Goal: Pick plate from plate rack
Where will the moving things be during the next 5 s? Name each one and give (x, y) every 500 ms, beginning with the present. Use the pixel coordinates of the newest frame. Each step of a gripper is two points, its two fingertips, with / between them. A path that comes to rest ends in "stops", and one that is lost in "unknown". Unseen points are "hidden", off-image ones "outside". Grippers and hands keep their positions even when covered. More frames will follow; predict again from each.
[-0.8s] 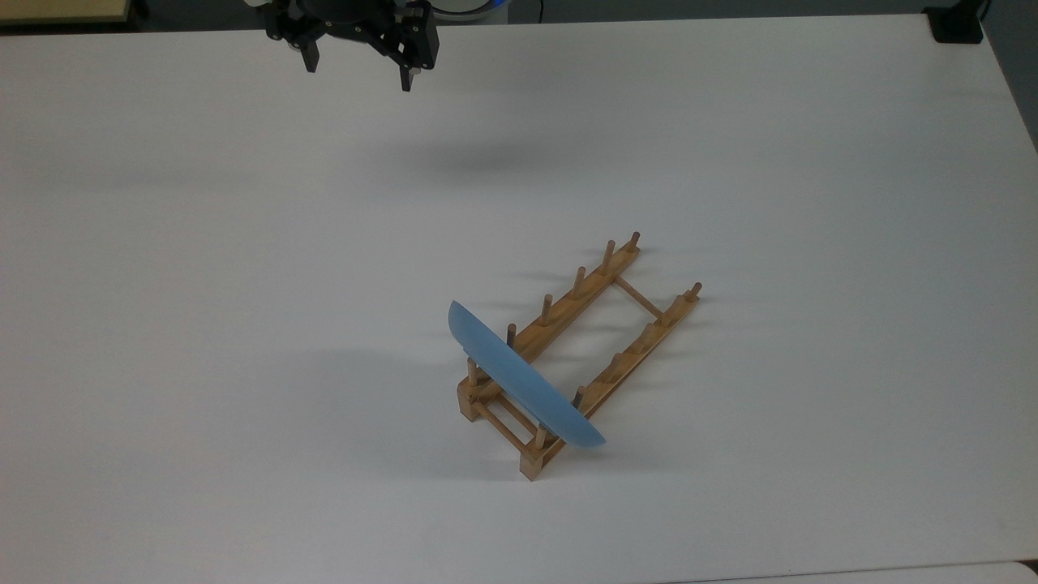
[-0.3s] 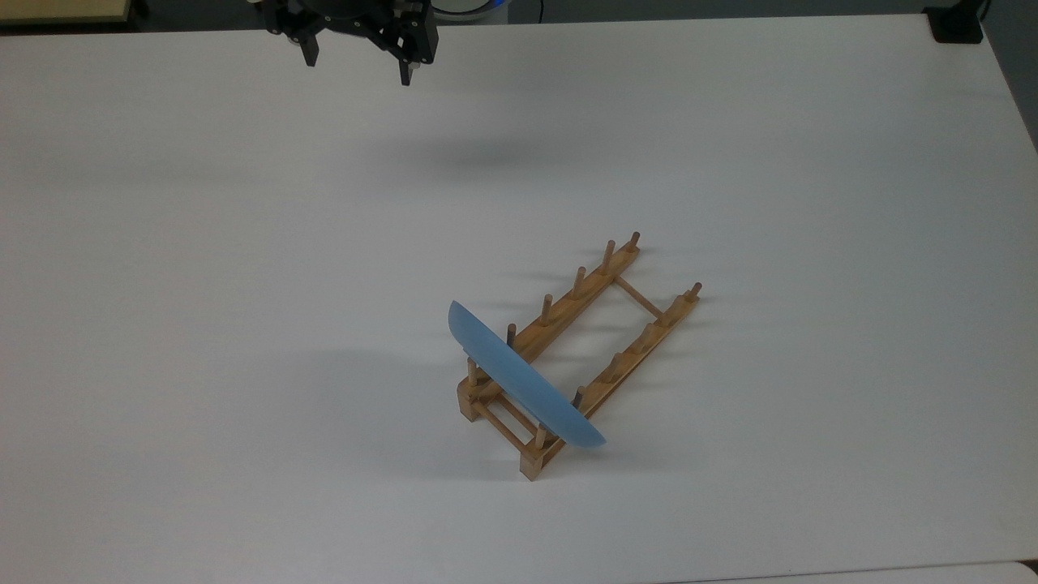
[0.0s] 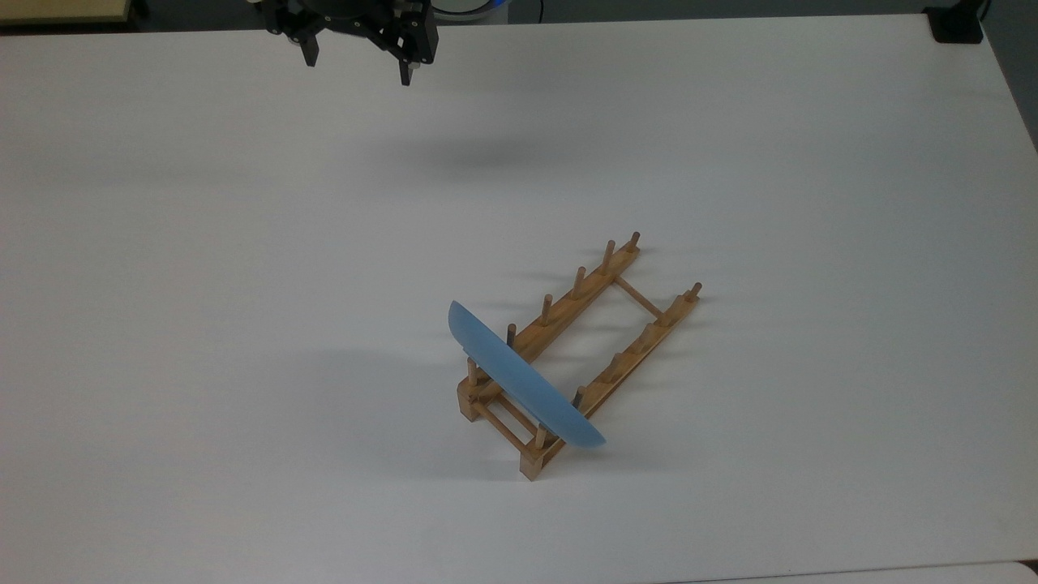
blue plate: (525, 376) (525, 376) (525, 376) (525, 376) (525, 376) (525, 376) (525, 376) (522, 375) (521, 370) (500, 308) (412, 219)
gripper: (316, 61)/(402, 79) (315, 63)/(403, 76) (312, 92)/(401, 100) (368, 183)/(444, 184) (422, 266)/(476, 267) (440, 309)/(489, 314) (454, 321)/(480, 325) (457, 323)/(468, 324) (452, 318)/(459, 320) (407, 239)/(414, 241) (294, 179)/(299, 179)

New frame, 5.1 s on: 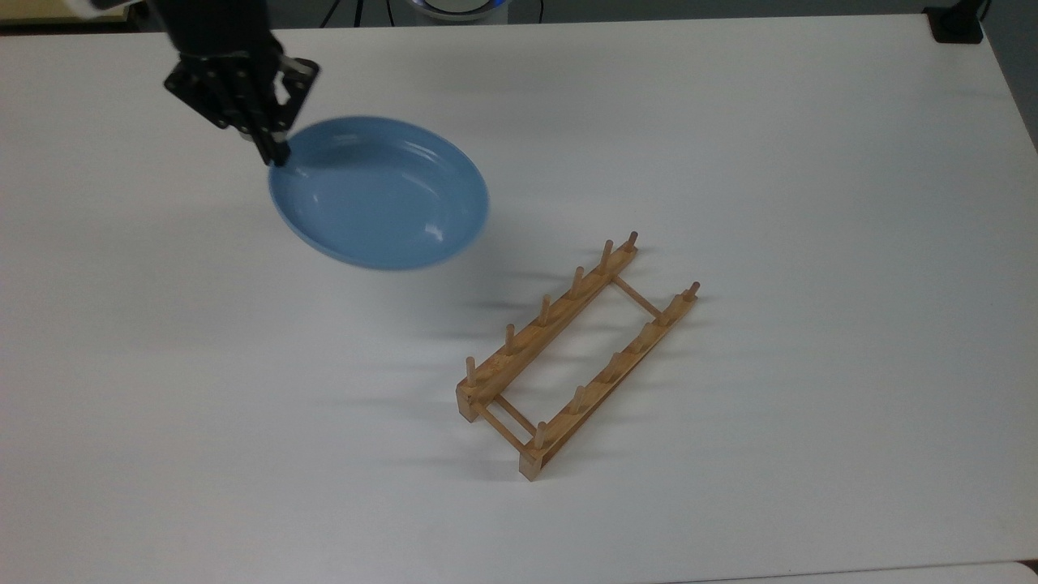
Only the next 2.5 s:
blue plate: (378, 193) (360, 194) (345, 193) stops
gripper: (273, 159)/(277, 159) (284, 179)/(288, 179) (264, 203)/(275, 201) (224, 197)/(288, 191) (249, 104)/(333, 106) (312, 59)/(399, 68)

